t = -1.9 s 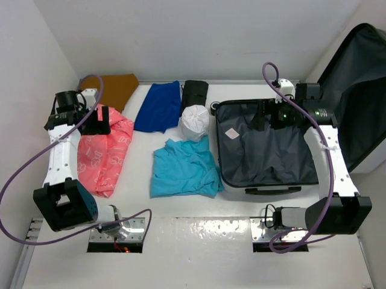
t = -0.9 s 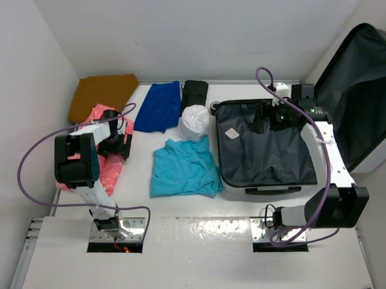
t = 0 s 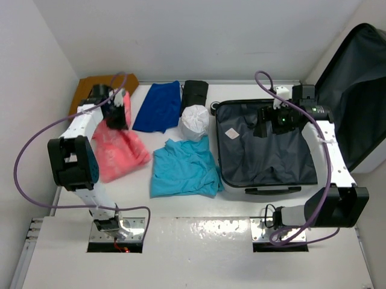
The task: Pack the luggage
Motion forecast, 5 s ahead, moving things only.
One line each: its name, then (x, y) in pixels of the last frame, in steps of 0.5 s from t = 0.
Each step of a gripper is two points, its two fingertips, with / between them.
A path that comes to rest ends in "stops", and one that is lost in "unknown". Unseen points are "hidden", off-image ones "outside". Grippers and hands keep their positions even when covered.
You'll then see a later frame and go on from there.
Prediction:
pink patterned garment: (119, 144) (181, 105) (207, 130) (217, 130) (222, 132) (225, 132) (225, 131) (235, 136) (246, 140) stops
white drawstring bag: (194, 122) (194, 122) hidden hidden (201, 126) stops
robot's left gripper: (127, 128)/(128, 128) (181, 102)/(181, 102) (224, 128)/(225, 128) (241, 129)/(241, 129) (241, 124)/(256, 128) (196, 60)/(213, 65) (163, 72)/(179, 70) (157, 81)/(173, 80) (151, 85)/(168, 84) (149, 90)/(166, 89) (141, 93)/(159, 92)
robot's right gripper: (256, 133)/(274, 129) (265, 124)/(282, 126) (261, 123)/(274, 129) (257, 125)/(266, 137) (259, 130)/(268, 143) (236, 146)/(247, 158) (237, 156)/(237, 156) (255, 157)/(255, 157) (266, 167)/(266, 167) (265, 148)/(276, 149) (246, 112)/(248, 113)

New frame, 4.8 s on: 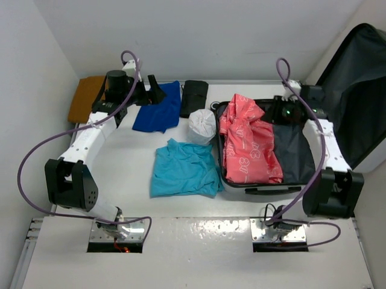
brown folded cloth: (101, 98) (101, 98) (101, 98) (101, 98) (101, 98) (101, 99) (109, 108) (119, 118) (119, 122) (123, 126) (127, 128)
robot's left gripper: (146, 94)/(164, 93) (135, 96)/(152, 93) (113, 95)/(132, 91) (107, 95)/(125, 99) (107, 102)/(122, 104) (110, 103)/(120, 104) (120, 113)/(124, 113) (131, 125)/(133, 124) (130, 122)/(132, 121) (135, 127)/(137, 126) (142, 124)/(144, 123)
robot's right gripper: (261, 118)/(264, 118) (240, 114)/(242, 115) (231, 132)/(235, 132) (231, 116)/(244, 117) (228, 114)/(240, 116) (222, 116)/(233, 119) (191, 119)/(204, 124) (150, 115)/(165, 121) (137, 121)/(152, 128) (135, 111)/(150, 119) (139, 115)/(153, 124)

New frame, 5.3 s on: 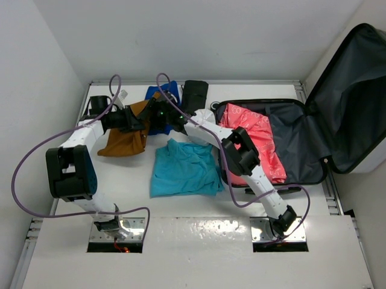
brown folded cloth: (127, 129) (136, 132) (162, 127) (217, 103) (269, 129) (274, 140) (280, 139) stops
robot's left gripper: (143, 127)/(145, 126) (129, 118)/(141, 117) (95, 103)/(107, 104) (99, 106)/(111, 107) (104, 104)/(116, 105) (107, 105)/(120, 106) (106, 105)/(120, 106) (103, 104)/(118, 104) (101, 100)/(117, 100) (118, 98)/(137, 106) (148, 119)/(162, 130)
robot's right gripper: (138, 117)/(149, 124) (146, 127)/(147, 127) (163, 115)/(164, 116) (235, 88)/(235, 89) (284, 123)/(285, 123) (291, 138)/(292, 138) (297, 135)/(298, 135) (294, 135)/(305, 131) (286, 101)/(293, 99) (278, 155)/(281, 154) (267, 143)/(283, 141)

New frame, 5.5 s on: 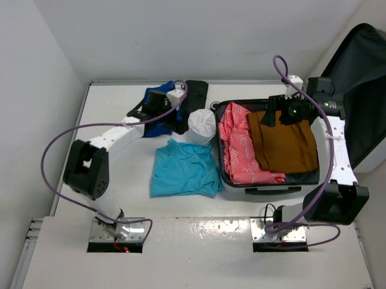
white drawstring bag: (201, 126) (199, 126) (205, 115) (239, 128) (290, 166) (292, 166) (293, 165) stops
robot's left gripper: (172, 119)/(188, 127) (187, 119)/(196, 121) (184, 108)/(186, 109) (243, 120)/(244, 122) (284, 154)/(285, 156) (296, 155)/(297, 156) (271, 149)/(284, 156) (216, 80)/(232, 85) (155, 116)/(174, 121) (148, 104)/(167, 103) (153, 110)/(162, 109)
robot's right gripper: (262, 121)/(279, 119) (266, 126)/(282, 125) (275, 125)/(292, 126) (299, 114)/(321, 117) (307, 82)/(332, 81) (290, 115)/(315, 110) (292, 129)/(311, 127) (281, 150)/(293, 151) (274, 171)/(289, 170) (274, 144)/(294, 143) (274, 142)/(294, 141)

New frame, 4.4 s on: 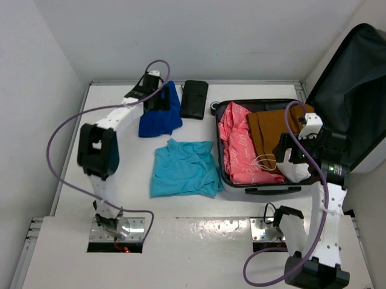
dark blue cloth: (160, 111) (156, 113) (158, 109) (194, 86) (219, 108) (243, 131) stops
robot's left gripper: (146, 106)/(165, 106) (150, 109)/(167, 108) (145, 116)/(147, 116) (212, 80)/(213, 81) (246, 125)/(247, 126) (223, 100)/(239, 110) (180, 138)/(188, 158) (178, 164)/(182, 182) (182, 151)/(186, 170) (187, 148)/(191, 164) (186, 164)/(186, 164)
robot's right gripper: (274, 149)/(294, 148) (274, 141)/(294, 141) (276, 139)/(296, 139) (291, 134)/(313, 139) (298, 130)/(319, 137) (292, 129)/(312, 135) (283, 133)/(304, 137) (281, 134)/(301, 138) (281, 134)/(301, 138) (280, 135)/(300, 138) (280, 136)/(298, 139)

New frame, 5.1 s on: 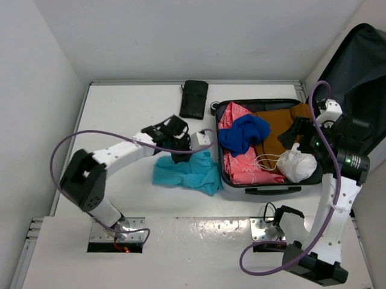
turquoise shirt: (189, 171) (241, 116) (270, 125) (276, 134) stops
black leather pouch: (194, 99) (194, 99) (194, 99) (194, 99) (194, 99) (194, 99) (191, 100) (196, 113) (248, 138) (268, 154) (267, 154)
robot's left gripper: (189, 159)/(189, 159) (236, 97)/(236, 97) (280, 105)/(282, 108) (220, 77)/(237, 82) (167, 100)/(183, 96) (180, 108)/(195, 105) (185, 106)/(185, 106) (171, 97)/(172, 97) (237, 129)/(238, 130) (239, 144)/(252, 155) (226, 87)/(243, 100)
robot's right gripper: (281, 136)/(299, 138) (306, 125)/(326, 136) (318, 123)/(338, 136) (298, 129)/(315, 139) (291, 127)/(307, 136) (291, 127)/(306, 136) (292, 127)/(307, 136) (292, 129)/(307, 136) (308, 117)/(326, 125) (306, 112)/(329, 120) (359, 75)/outside

